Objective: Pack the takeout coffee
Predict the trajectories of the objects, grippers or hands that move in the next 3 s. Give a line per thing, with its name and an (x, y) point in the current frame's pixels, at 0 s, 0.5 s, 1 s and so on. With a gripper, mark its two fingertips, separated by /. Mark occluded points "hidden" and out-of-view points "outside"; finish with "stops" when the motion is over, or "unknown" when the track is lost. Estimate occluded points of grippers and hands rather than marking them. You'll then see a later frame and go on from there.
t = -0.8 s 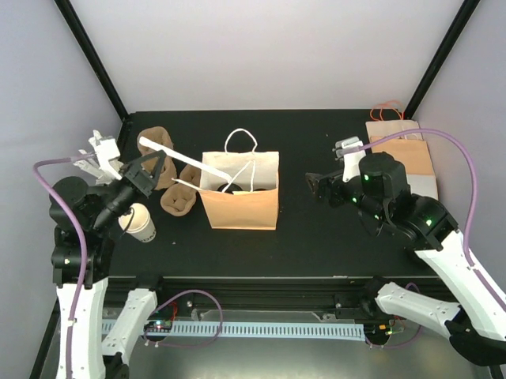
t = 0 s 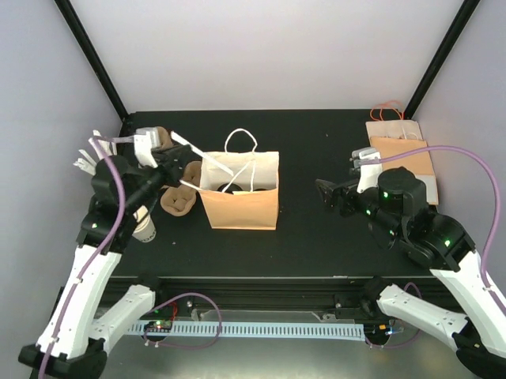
white paper-wrapped straw: (202, 154) (220, 181) stops
robot's left gripper: (185, 146)/(190, 147) (152, 123)/(187, 127) (132, 177)/(159, 164) (147, 180)/(174, 175) (150, 177)/(179, 177) (155, 174)/(183, 176) (156, 172)/(185, 175)
robot's right gripper: (317, 182)/(350, 171) (311, 177)/(344, 168) (352, 160)/(380, 168) (350, 173)/(381, 174) (348, 185)/(378, 185) (344, 178)/(373, 176) (347, 169)/(377, 169)

